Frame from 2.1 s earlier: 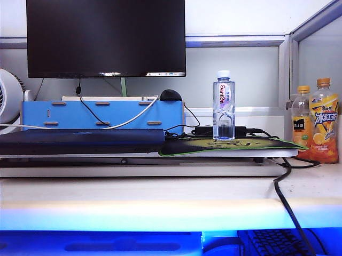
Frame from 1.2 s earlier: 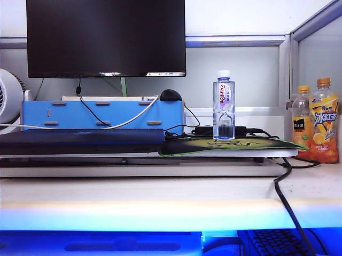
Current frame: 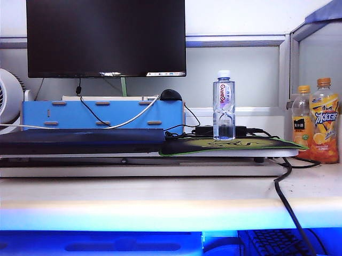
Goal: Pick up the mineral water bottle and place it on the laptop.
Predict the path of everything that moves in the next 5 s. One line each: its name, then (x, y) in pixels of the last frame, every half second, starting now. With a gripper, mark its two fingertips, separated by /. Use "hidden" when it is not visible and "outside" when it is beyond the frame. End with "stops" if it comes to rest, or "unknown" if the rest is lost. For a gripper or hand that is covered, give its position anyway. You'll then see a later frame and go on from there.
clear mineral water bottle: (224, 107) (224, 107) (224, 107) (224, 107) (224, 107) (221, 106) (204, 91) (165, 53) (135, 69) (122, 83) (121, 91)
robot's right gripper: outside/(308, 18) (235, 44)/(272, 48) (207, 73)/(239, 72) (211, 91)/(242, 86) (207, 98)/(236, 93) (217, 100)/(227, 98) (209, 83)/(219, 81) (164, 42)/(173, 44) (130, 53)/(140, 56) (111, 72)/(121, 73) (100, 66)/(129, 69)

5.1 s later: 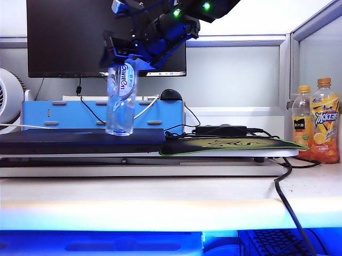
robot's right gripper: (100, 66)/(130, 69) (106, 41)/(136, 44) outside outside outside outside outside outside outside stops

